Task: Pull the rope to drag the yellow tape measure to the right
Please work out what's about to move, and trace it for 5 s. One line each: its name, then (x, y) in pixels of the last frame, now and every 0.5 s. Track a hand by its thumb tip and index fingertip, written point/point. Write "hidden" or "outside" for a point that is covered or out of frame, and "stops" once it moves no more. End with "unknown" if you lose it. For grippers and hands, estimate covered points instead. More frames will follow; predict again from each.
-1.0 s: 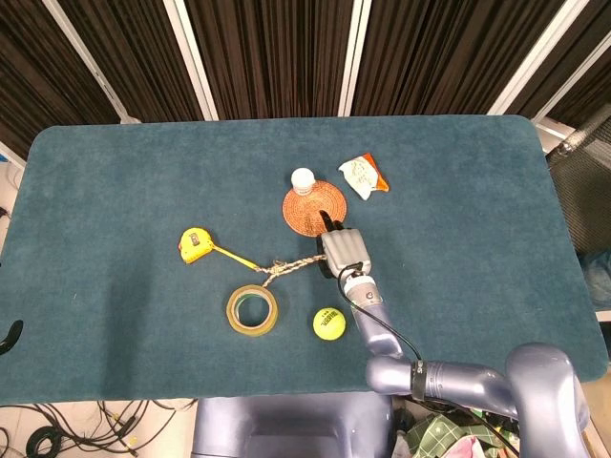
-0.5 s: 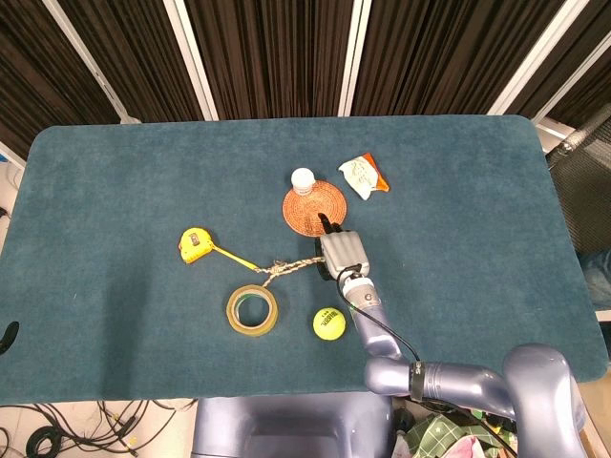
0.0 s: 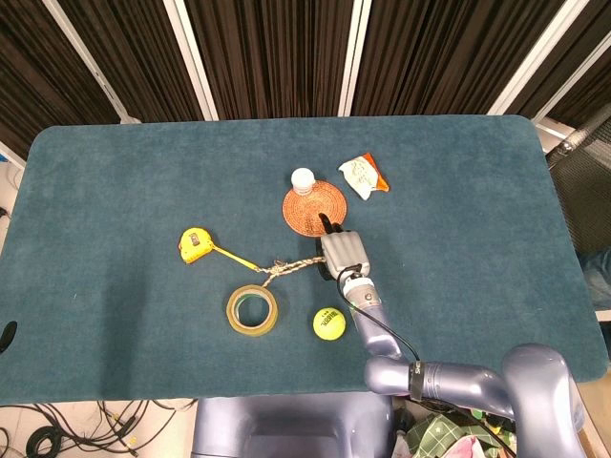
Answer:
yellow tape measure: (196, 245) (198, 245) (242, 249) (309, 250) (378, 249) (406, 248) stops
braided beige rope: (288, 267) (297, 251) (345, 242) (416, 231) (486, 226) (483, 236) (438, 245) (436, 240) stops
right robot hand: (322, 257)/(320, 249) (339, 251)/(336, 241) (387, 237)/(385, 228) (458, 223)/(459, 212) (529, 218)/(533, 208) (514, 232)/(516, 208) (456, 249)/(460, 198) (457, 247)/(469, 186) (500, 280)/(515, 219) (535, 346)/(548, 282) (534, 353)/(549, 289)

